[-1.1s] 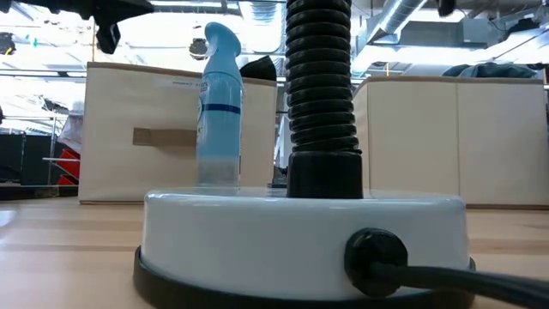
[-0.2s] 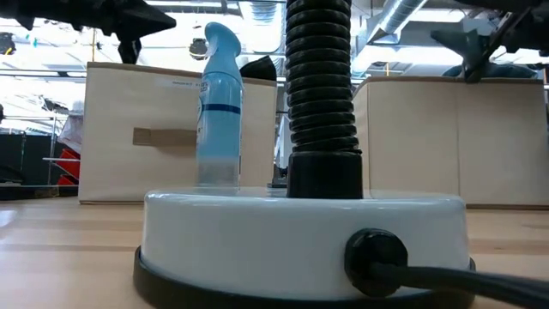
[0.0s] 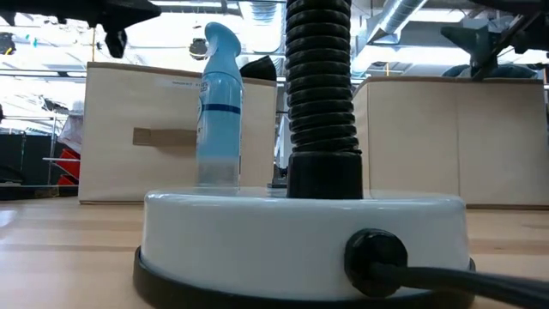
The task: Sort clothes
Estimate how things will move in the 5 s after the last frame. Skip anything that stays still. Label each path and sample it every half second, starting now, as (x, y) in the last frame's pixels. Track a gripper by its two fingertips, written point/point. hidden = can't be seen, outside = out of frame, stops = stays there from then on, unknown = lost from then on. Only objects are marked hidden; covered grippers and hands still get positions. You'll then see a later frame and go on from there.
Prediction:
robot's left gripper: (162, 9)/(162, 9) (155, 37)/(155, 37) (154, 52)/(154, 52) (147, 62)/(147, 62) (145, 23)/(145, 23) (148, 35)/(148, 35) stops
robot's right gripper: outside/(439, 24) outside/(440, 34) (461, 17)/(441, 56) (456, 28)/(440, 66) stops

